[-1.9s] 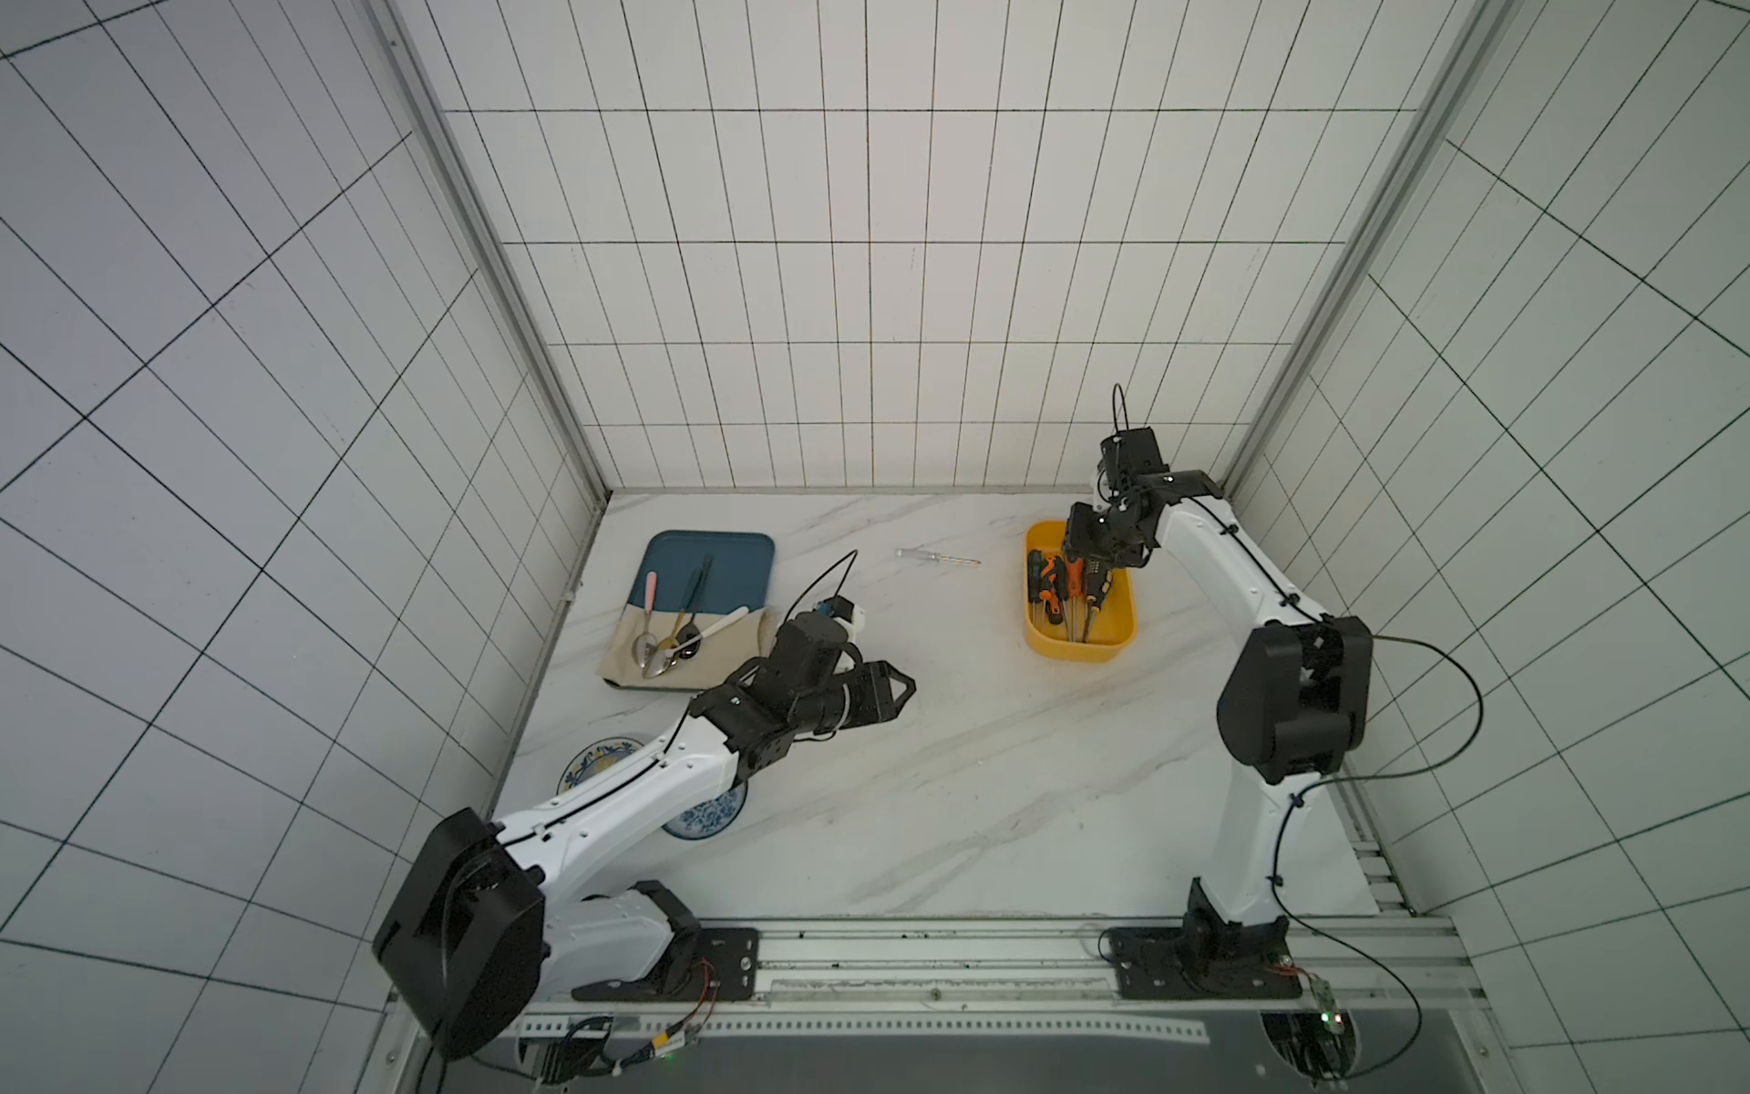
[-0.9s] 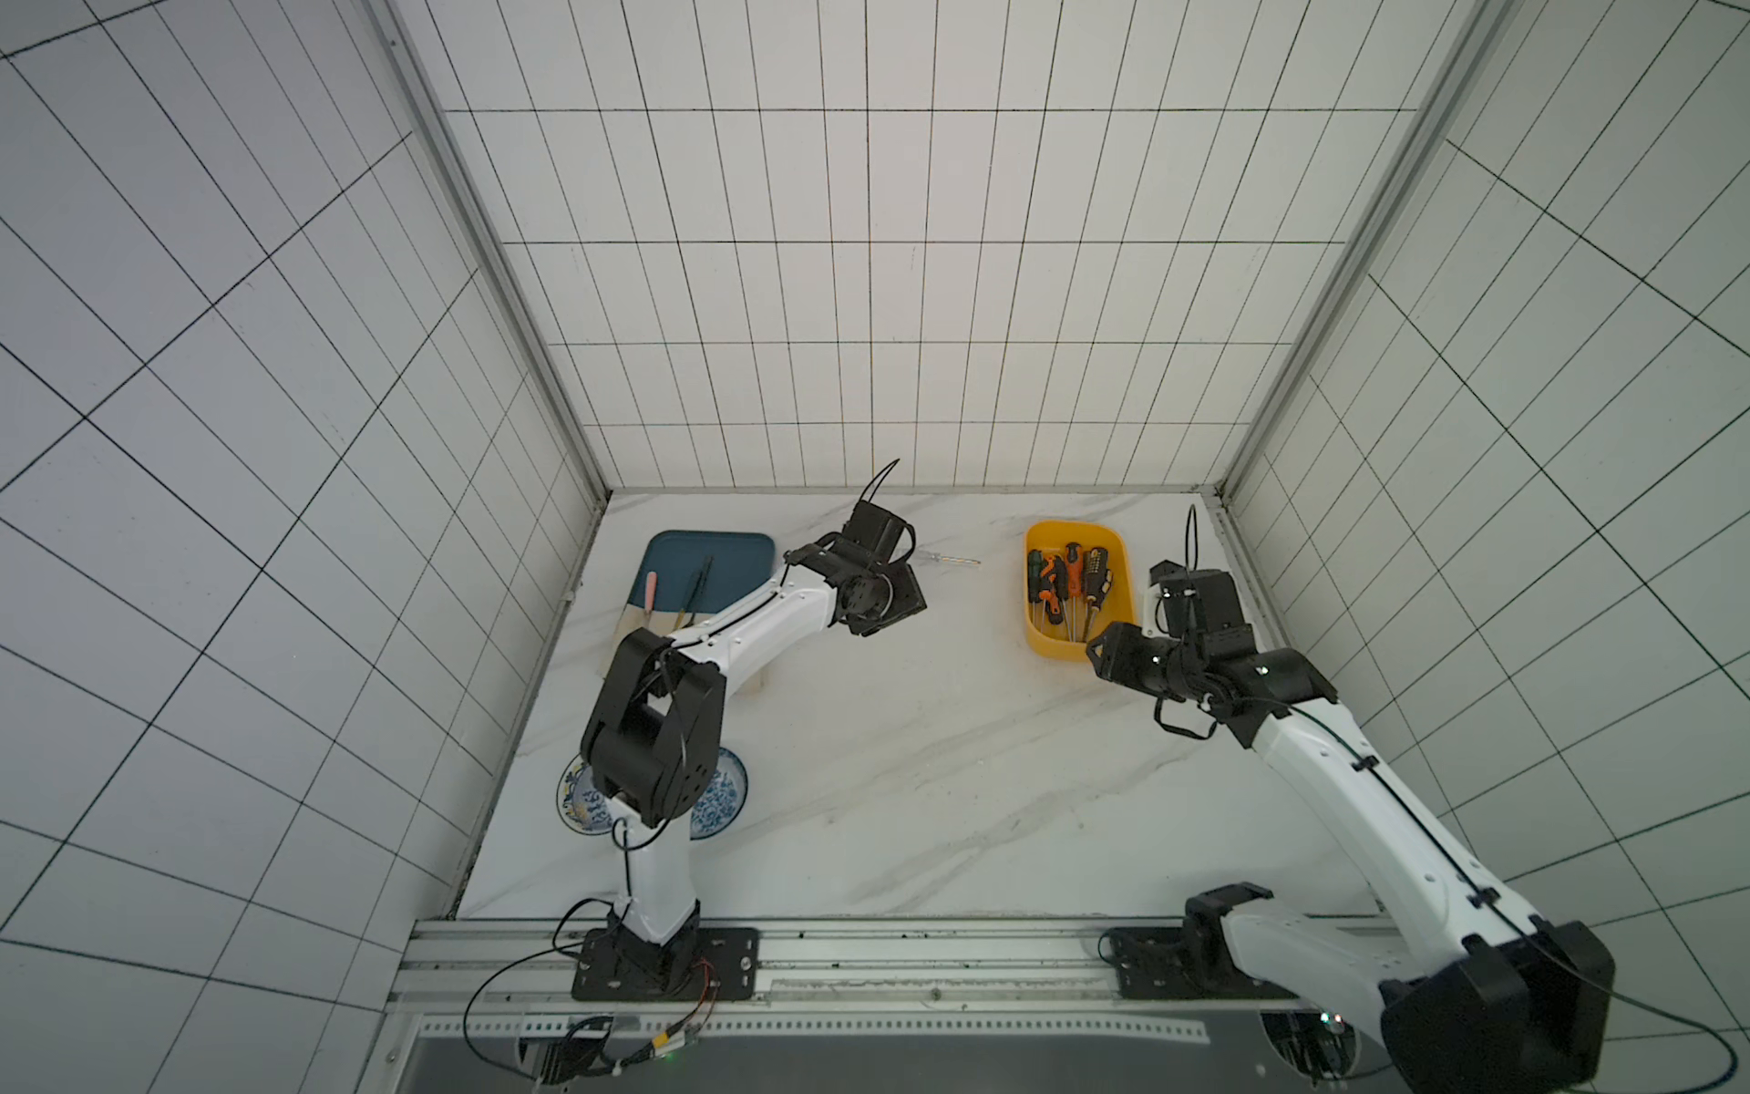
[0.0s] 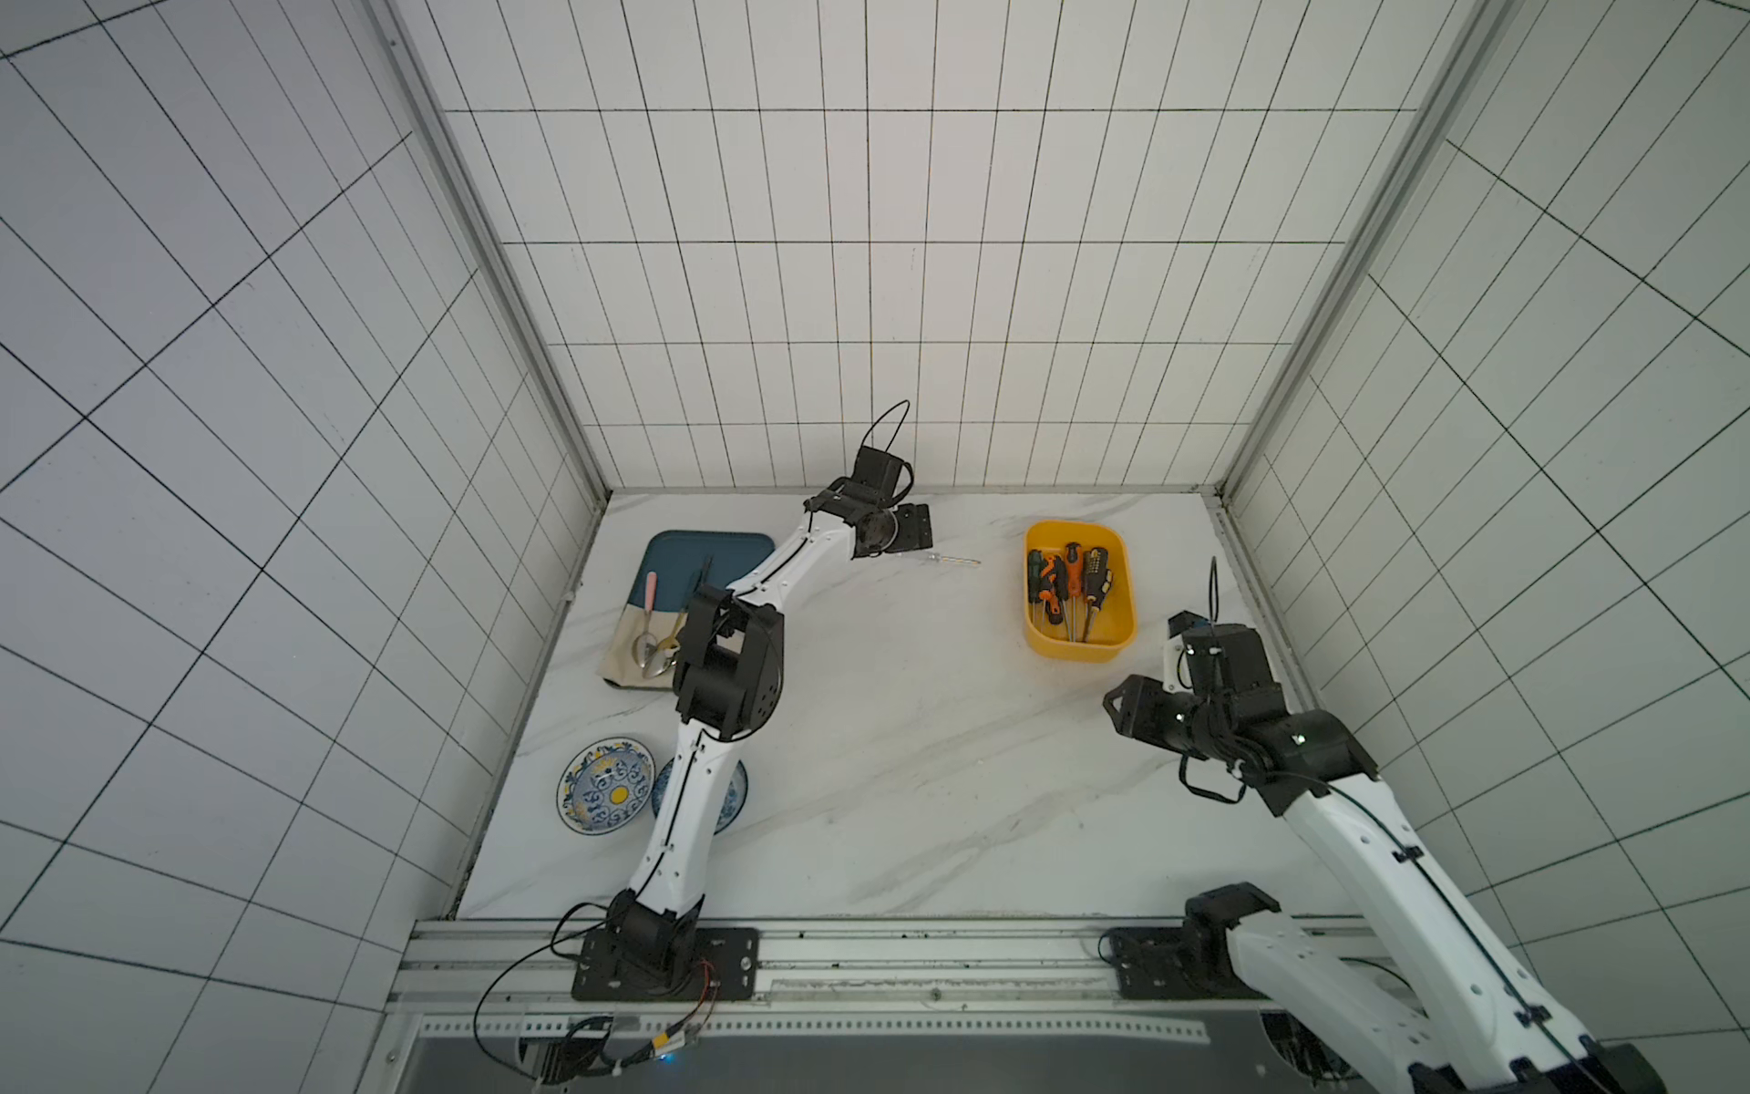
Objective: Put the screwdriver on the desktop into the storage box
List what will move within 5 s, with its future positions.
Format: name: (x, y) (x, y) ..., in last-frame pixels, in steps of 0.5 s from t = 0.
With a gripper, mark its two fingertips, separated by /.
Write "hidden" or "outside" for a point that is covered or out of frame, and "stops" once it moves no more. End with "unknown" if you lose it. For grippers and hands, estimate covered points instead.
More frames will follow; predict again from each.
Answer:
clear-handled screwdriver: (935, 555) (935, 555) (935, 555) (934, 560) (926, 570) (922, 576) (922, 579) (922, 582) (917, 591) (925, 607) (947, 614)
robot's left gripper: (885, 539)/(932, 533) (894, 533)/(943, 532) (903, 532)/(949, 528) (913, 549)/(954, 543) (934, 568)/(965, 570) (925, 573)/(940, 575) (928, 579)/(939, 582) (925, 586)/(934, 589) (915, 606)/(924, 608) (921, 618)/(931, 617) (938, 641)/(946, 640)
robot's right gripper: (1104, 701)/(1133, 711) (1109, 722)/(1139, 731) (1111, 731)/(1140, 742) (1110, 734)/(1139, 745) (1111, 734)/(1139, 745) (1113, 734)/(1142, 744) (1113, 733)/(1142, 744) (1112, 735)/(1141, 746) (1100, 725)/(1131, 737) (1055, 676)/(1082, 690) (999, 645)/(1017, 659)

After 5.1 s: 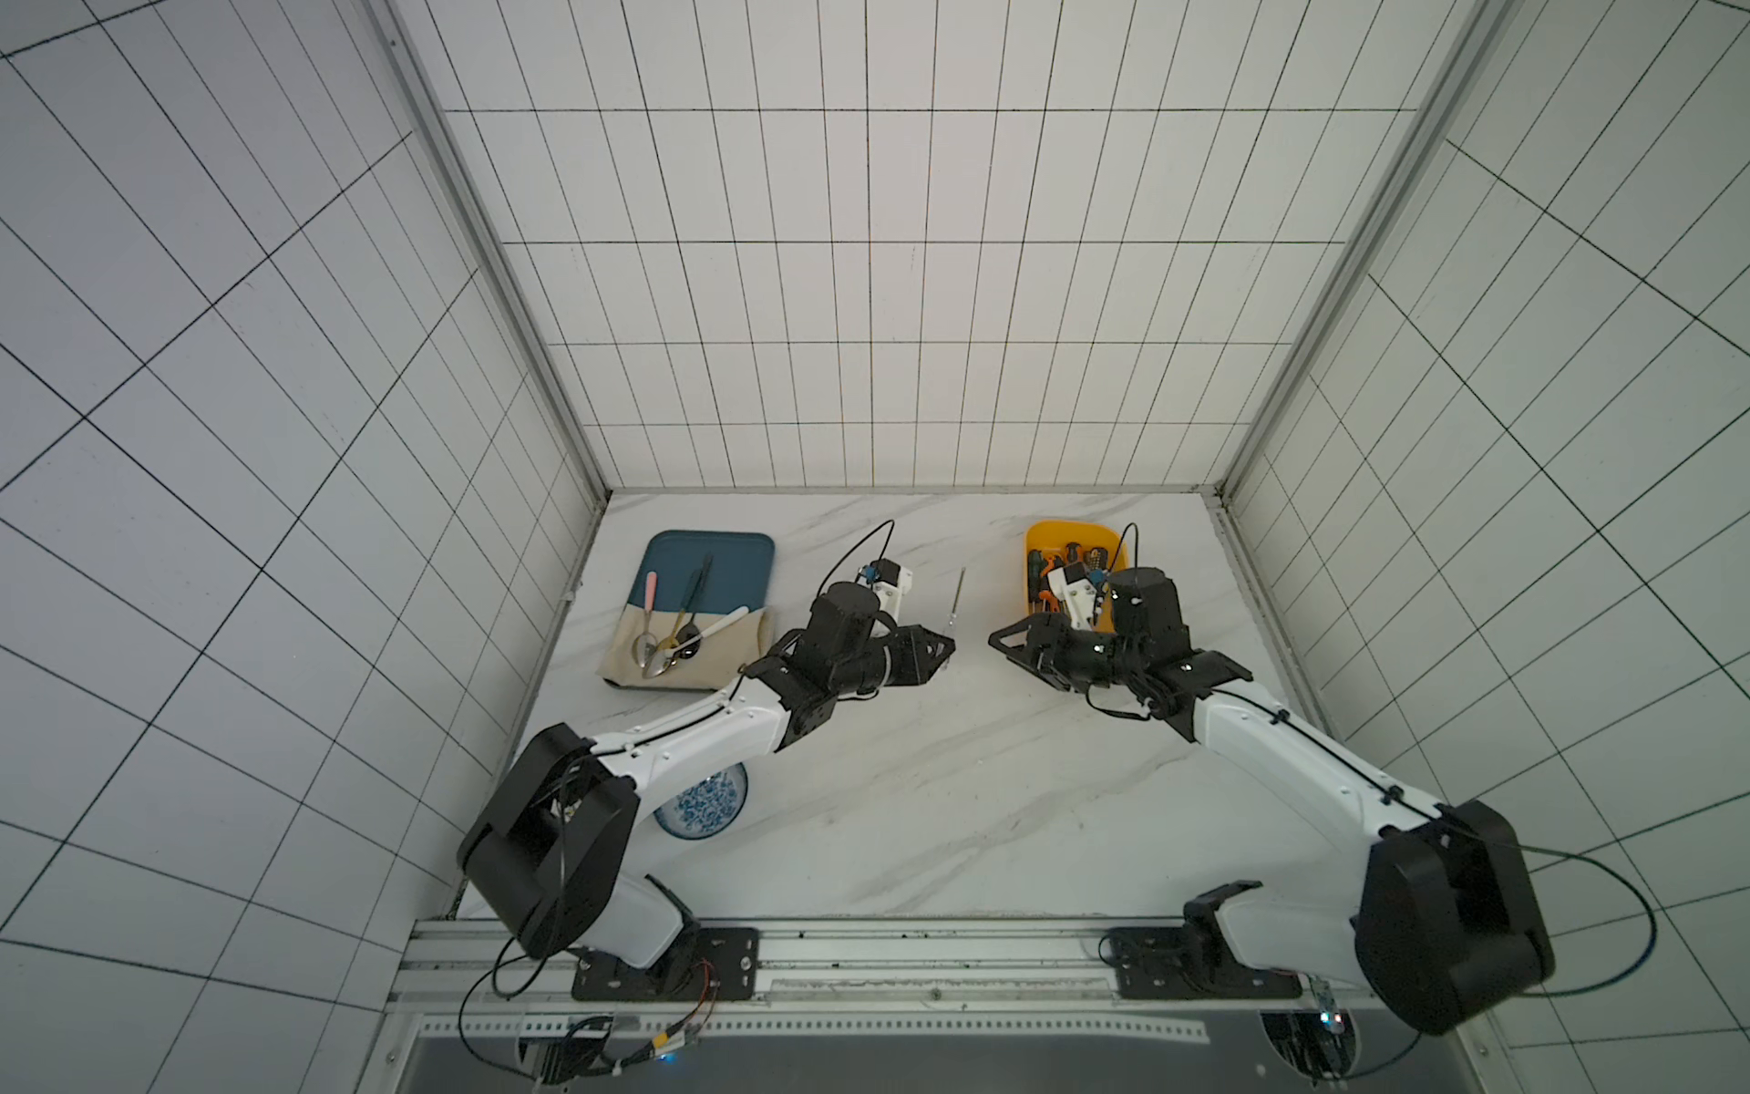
clear-handled screwdriver: (951, 615) (980, 617) (1025, 606) (1066, 596) (1076, 597) stops
robot's left gripper: (943, 646)/(951, 645) (957, 651)/(965, 651) (963, 654)/(971, 654) (952, 657)/(978, 656) (886, 663)/(917, 657) (849, 682)/(883, 673) (837, 690)/(871, 679) (835, 696)/(868, 684) (834, 696)/(868, 684) (830, 697)/(867, 683) (778, 635)/(840, 611)
robot's right gripper: (989, 640)/(1006, 654) (963, 625)/(975, 637) (960, 625)/(965, 630) (960, 626)/(964, 630) (1007, 602)/(1013, 607) (1069, 585)/(1078, 588) (1086, 583)/(1095, 585) (1081, 587)/(1090, 589) (1069, 587)/(1091, 591) (1078, 560)/(1107, 567) (1084, 572)/(1150, 587)

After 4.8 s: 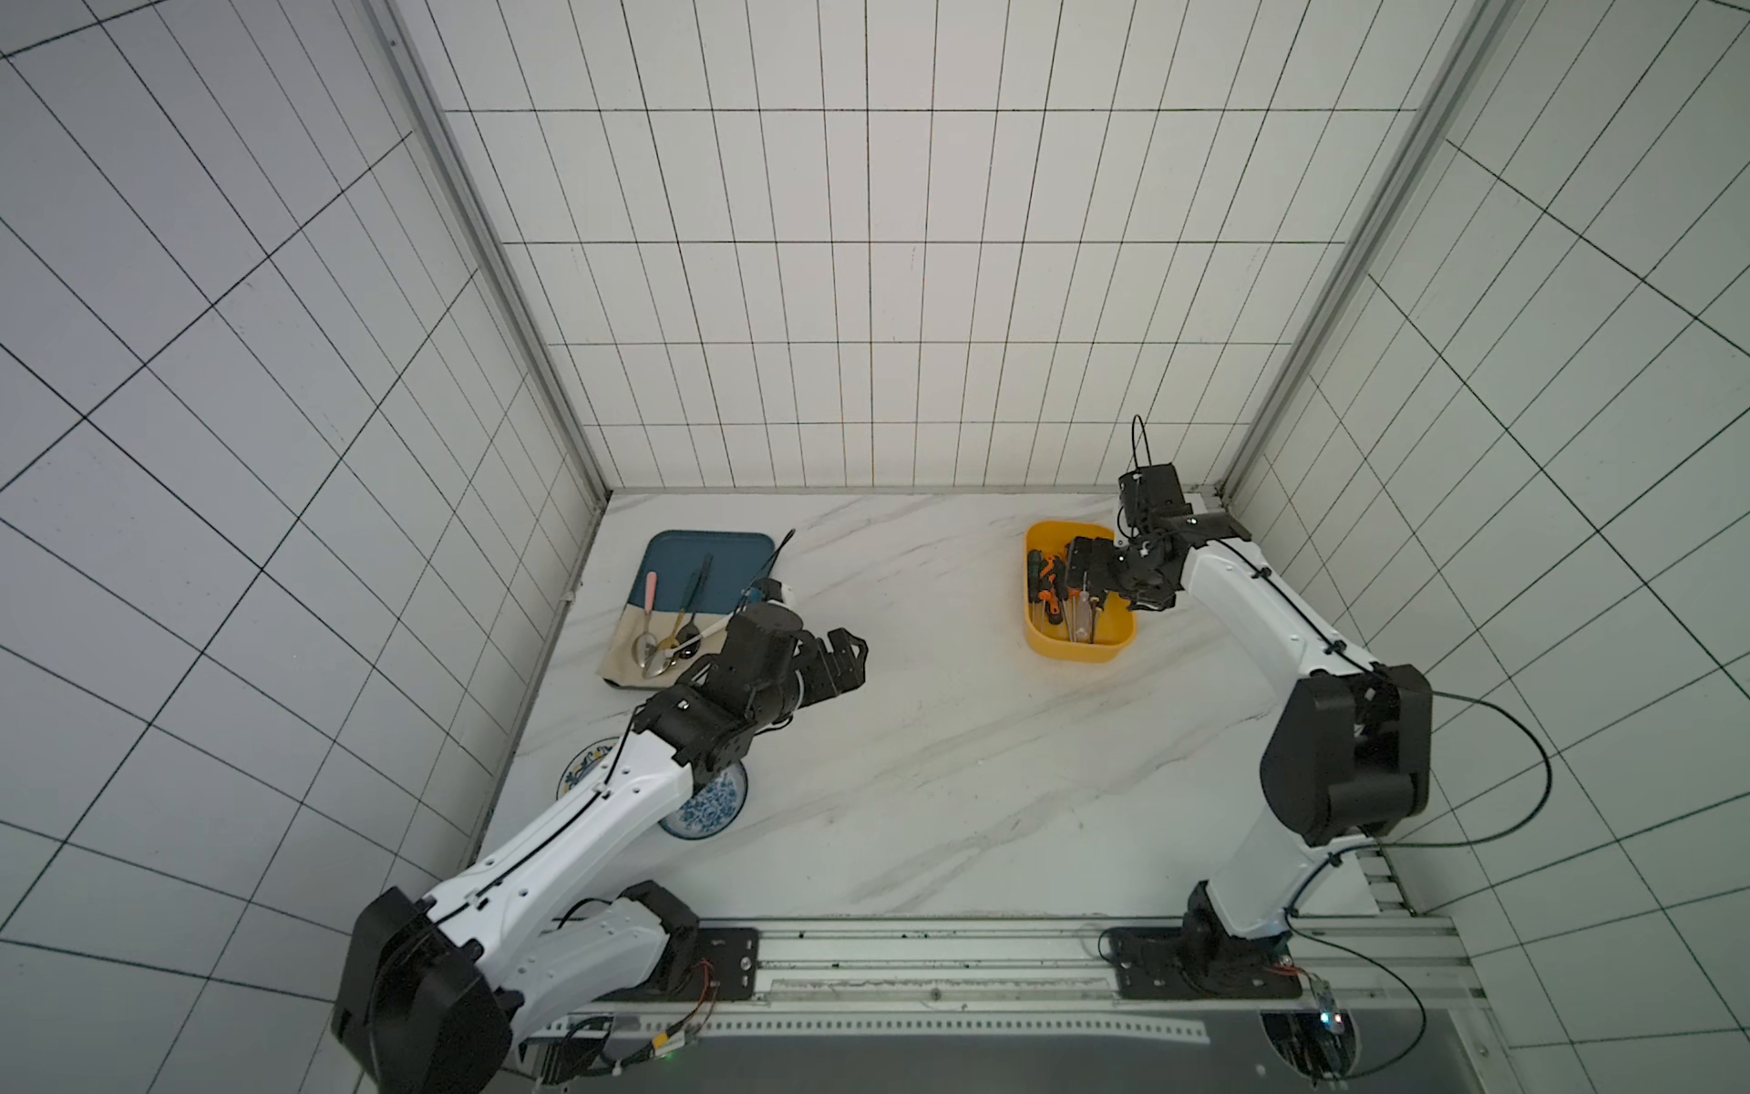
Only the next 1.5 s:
robot's left gripper: (803, 668)/(862, 646) (671, 605)/(733, 572) (619, 624)/(682, 597) (645, 631)/(707, 612)
robot's right gripper: (1070, 574)/(1134, 588) (1129, 573)/(1200, 591) (1192, 605)/(1269, 626) (1178, 635)/(1250, 657)

